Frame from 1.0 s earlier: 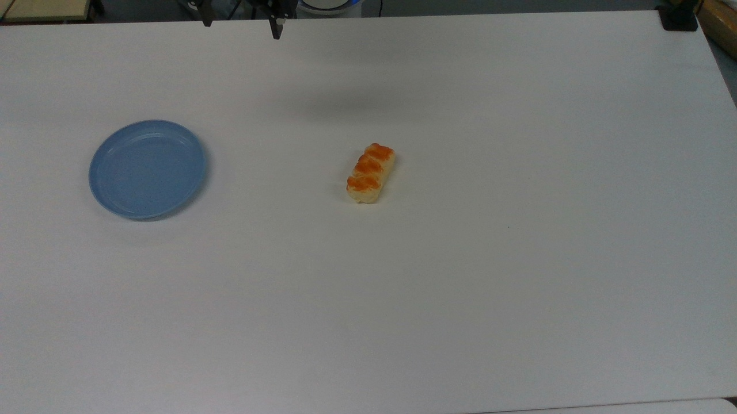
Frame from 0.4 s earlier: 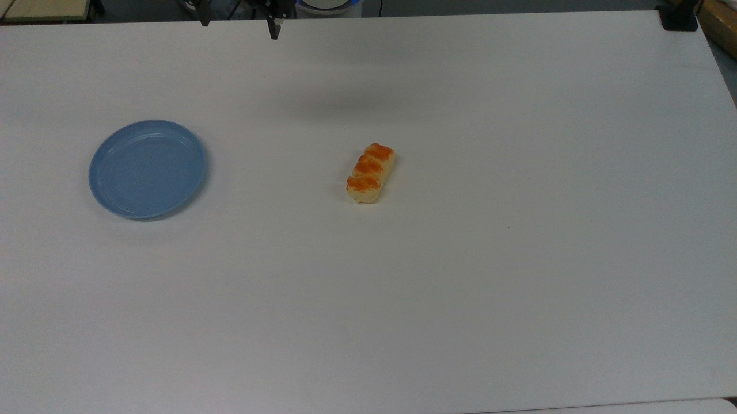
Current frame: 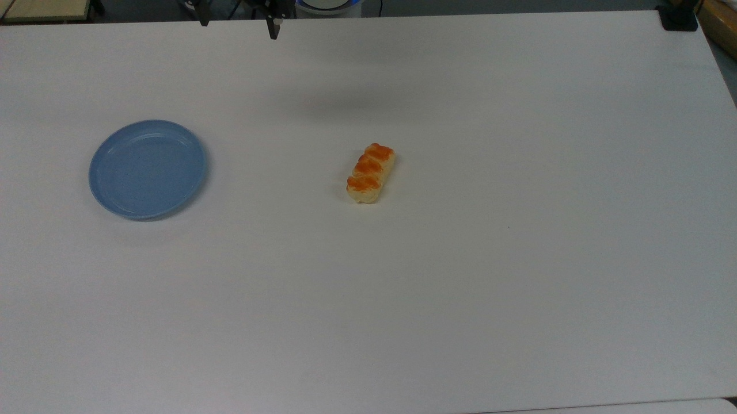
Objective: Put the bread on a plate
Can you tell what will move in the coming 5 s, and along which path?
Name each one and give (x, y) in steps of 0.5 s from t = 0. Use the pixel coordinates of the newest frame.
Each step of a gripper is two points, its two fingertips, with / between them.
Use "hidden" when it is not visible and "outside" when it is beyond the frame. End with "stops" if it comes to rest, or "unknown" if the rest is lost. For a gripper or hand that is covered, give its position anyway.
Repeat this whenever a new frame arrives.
golden bread loaf: (371, 174) (371, 174) (371, 174) (371, 174) (371, 174) (370, 174) (367, 176) (350, 152) (209, 118) (160, 148) (144, 167)
black two-finger gripper: (204, 26)/(273, 39) (212, 29)/(282, 41) (275, 71)/(340, 84) (321, 119)/(379, 135) (341, 150)/(389, 167) (350, 164)/(387, 176) (357, 167)/(376, 174) (342, 142)/(359, 148) (201, 109)/(220, 117) (153, 138)/(171, 146) (128, 154)/(157, 167)

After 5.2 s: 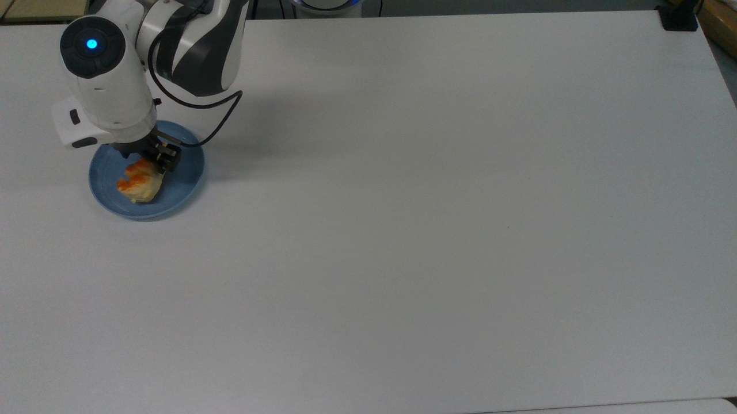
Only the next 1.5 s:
black two-finger gripper: (123, 156)/(161, 173) (100, 131)/(155, 154) (194, 66)/(262, 79) (254, 56)/(325, 62)

